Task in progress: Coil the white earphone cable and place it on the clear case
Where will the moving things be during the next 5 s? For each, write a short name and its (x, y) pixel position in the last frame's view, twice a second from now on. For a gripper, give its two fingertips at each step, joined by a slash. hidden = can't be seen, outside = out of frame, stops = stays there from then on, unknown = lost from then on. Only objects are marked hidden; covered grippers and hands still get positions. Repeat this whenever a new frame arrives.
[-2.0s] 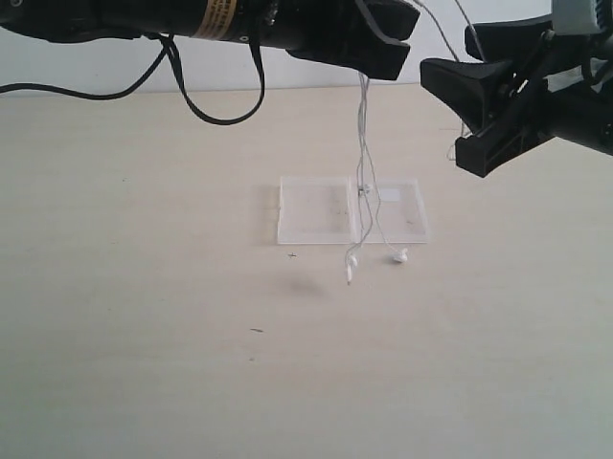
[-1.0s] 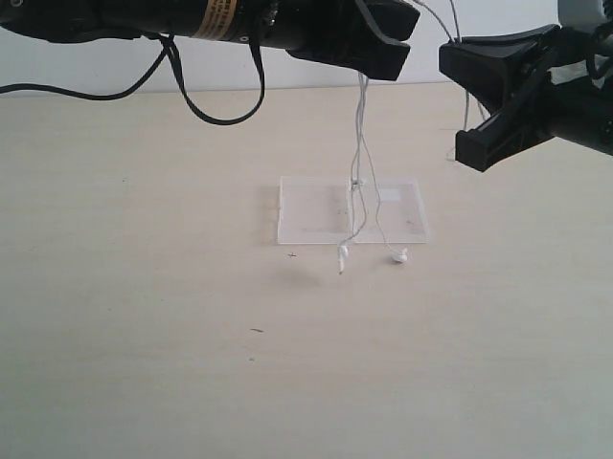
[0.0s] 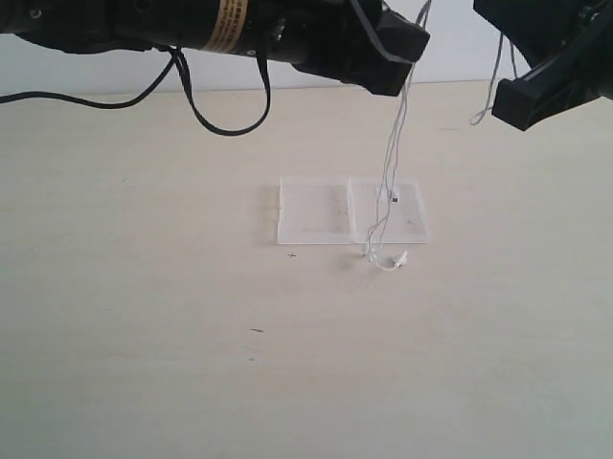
white earphone cable: (407, 143) (415, 145) (410, 135) (404, 131) (406, 106) (382, 129) (376, 129) (372, 129) (372, 129) (375, 127) (382, 125)
robot's left gripper: (405, 30)/(431, 49) (395, 80)/(432, 109) (398, 109)/(430, 136) (411, 124)/(411, 125) (388, 32)/(388, 33) (401, 6)/(402, 7) stops
robot's right gripper: outside outside outside (501, 16)/(502, 15) (510, 98)/(511, 97) (492, 115)/(494, 114) (428, 136)/(477, 104) (379, 152)/(435, 103) (352, 150)/(415, 97) (351, 147)/(414, 94) (341, 150)/(401, 102)

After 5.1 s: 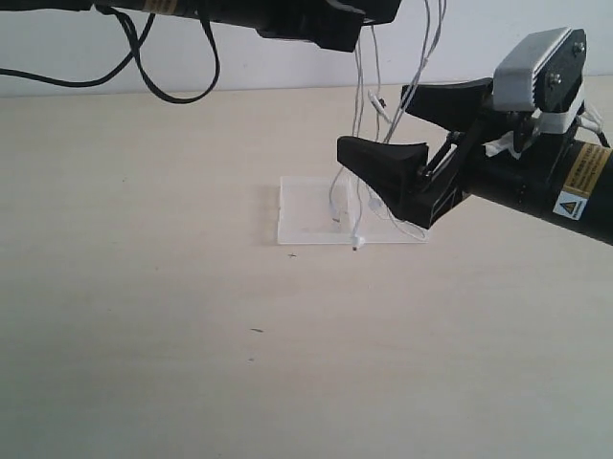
white earphone cable: (383, 124) (389, 109) (408, 105) (412, 106) (410, 109) (410, 110) (413, 112) (418, 118) (419, 113) stops
robot's left gripper: (404, 4)/(405, 5) (410, 21)/(411, 21) (426, 33)/(427, 34) (428, 41)/(429, 42) (428, 43)/(429, 43) (428, 44)/(428, 45) (431, 49)/(431, 50) (433, 51)/(434, 52) (436, 52)/(436, 53) (435, 42)/(436, 43) (435, 40)/(436, 41)
robot's right gripper: (339, 147)/(398, 98) (334, 159)/(391, 113) (336, 153)/(393, 113) (340, 159)/(399, 113) (340, 165)/(398, 120) (340, 165)/(398, 120) (340, 165)/(398, 120) (341, 164)/(399, 120) (341, 163)/(399, 120) (340, 163)/(399, 121) (338, 174)/(394, 129)

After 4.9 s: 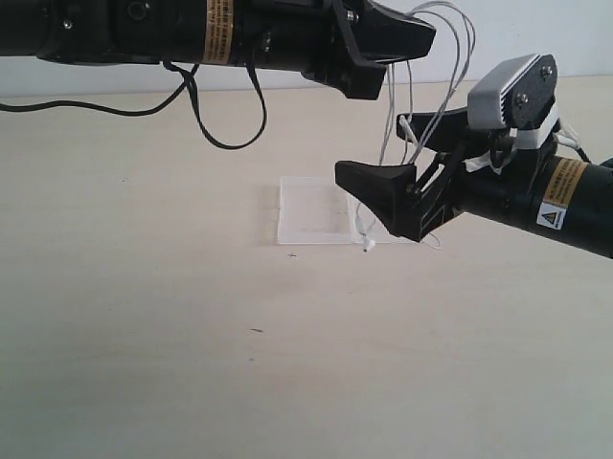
white earphone cable: (418, 110) (418, 110) (416, 115) (416, 115) (416, 120) (416, 124) (416, 129) (406, 149) (458, 106) (503, 61) (462, 70)
robot's left gripper: (435, 41)/(436, 42) (435, 40)/(436, 41) (435, 41)/(436, 41) (435, 41)/(436, 42) (435, 44)/(435, 44) (435, 44)/(435, 44) (421, 39)/(447, 63) outside/(392, 0) outside (10, 71)/(11, 71) (22, 267)/(22, 267)
robot's right gripper: (338, 170)/(394, 126) (347, 165)/(407, 128) (350, 160)/(411, 125) (351, 165)/(412, 130) (359, 165)/(404, 137) (375, 155)/(389, 147) (373, 162)/(374, 161) (384, 178)/(385, 178) (462, 72)/(463, 72) (487, 20)/(488, 20) (440, 26)/(442, 25)

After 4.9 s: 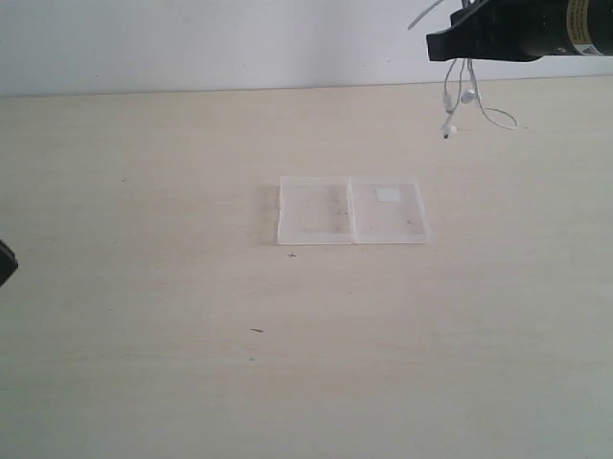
white earphone cable: (464, 69) (456, 74) (449, 79) (446, 84) (451, 83) (438, 67) (412, 63) (385, 72) (378, 100) (339, 110) (329, 139)
robot's left gripper: (14, 247)/(14, 247) (57, 324)/(58, 324) (60, 329)/(61, 329) stops
robot's right gripper: (448, 25)/(449, 25) (437, 25)/(439, 25) (430, 40)/(431, 40) (427, 72)/(428, 72) (439, 63)/(440, 63) outside (418, 8)/(419, 7) (376, 25)/(377, 25) (365, 58)/(366, 58) (327, 71)/(328, 71) (322, 103)/(323, 103)

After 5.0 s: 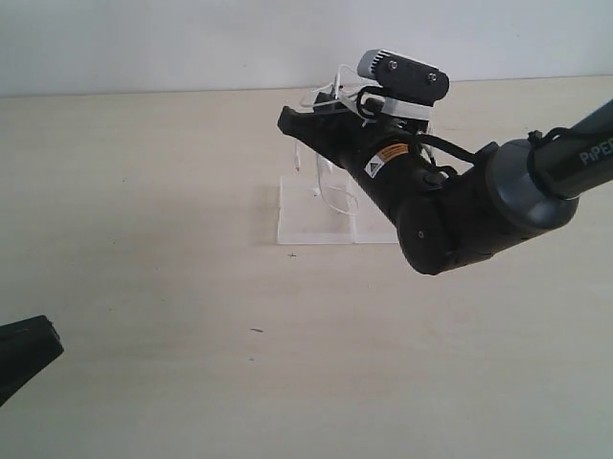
white earphone cable: (329, 139) (322, 170) (326, 181) (327, 192) (320, 197) (318, 197) (324, 192) (329, 189) (334, 189) (347, 197) (347, 199)
robot's right gripper: (322, 103)/(323, 103) (319, 141)/(320, 141) (345, 165)/(346, 165) (334, 167)/(335, 167) (326, 190)/(327, 190) (309, 193)/(347, 193) (302, 171)/(348, 173) (326, 183)/(371, 189) (329, 167)/(377, 173) (370, 168)/(421, 161) (378, 200)/(427, 188)

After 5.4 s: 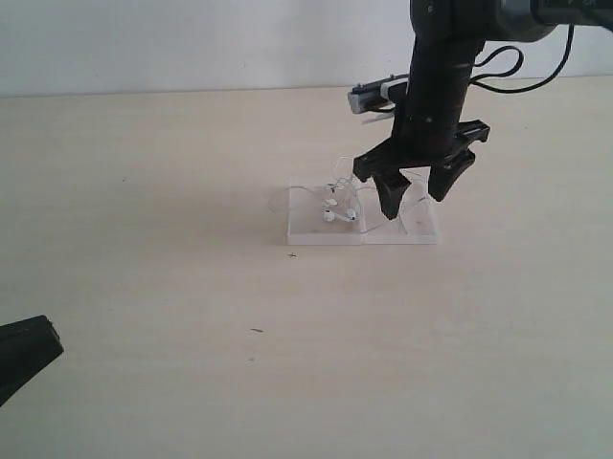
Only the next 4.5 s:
white earphone cable: (347, 200) (356, 195) (362, 187) (352, 185) (343, 187) (326, 184) (340, 193) stops
robot's right gripper: (387, 214)/(433, 198) (392, 192)/(423, 164) (435, 145)/(431, 97) (392, 135)/(383, 76) (377, 156)/(382, 79) (320, 137)/(360, 67) (342, 179)/(401, 141) (344, 145)/(401, 114) (400, 92)/(400, 92) (498, 147)/(498, 147)

